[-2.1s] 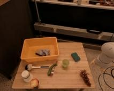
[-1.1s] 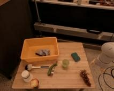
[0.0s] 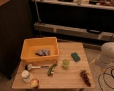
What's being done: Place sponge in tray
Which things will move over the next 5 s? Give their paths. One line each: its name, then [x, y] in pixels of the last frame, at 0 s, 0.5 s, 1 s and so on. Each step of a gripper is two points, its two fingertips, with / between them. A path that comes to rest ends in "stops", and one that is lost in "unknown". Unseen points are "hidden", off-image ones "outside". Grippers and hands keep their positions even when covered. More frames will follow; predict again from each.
robot's right gripper: [90, 64]/[102, 72] [86, 57]/[97, 61] [81, 51]/[91, 52] [81, 52]/[91, 52] [81, 52]/[91, 51] [80, 52]/[89, 50] [77, 53]/[84, 50] [75, 56]/[82, 52] [74, 56]/[80, 53] [74, 56]/[80, 52] [73, 57]/[79, 53]

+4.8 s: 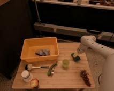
green sponge: [76, 57] [76, 57] [76, 57] [76, 56] [76, 56] [76, 54] [75, 49] [69, 42] [61, 44] [56, 45] [53, 46]
robot's right gripper: [73, 56]/[79, 52] [72, 58]/[78, 54] [72, 59]/[78, 55] [72, 58]/[78, 54] [73, 58]/[76, 56] [75, 55]/[76, 54] [74, 50]/[74, 49] [67, 43]/[67, 43] [58, 45]/[59, 45] [54, 47]/[55, 46] [50, 48]/[56, 46]

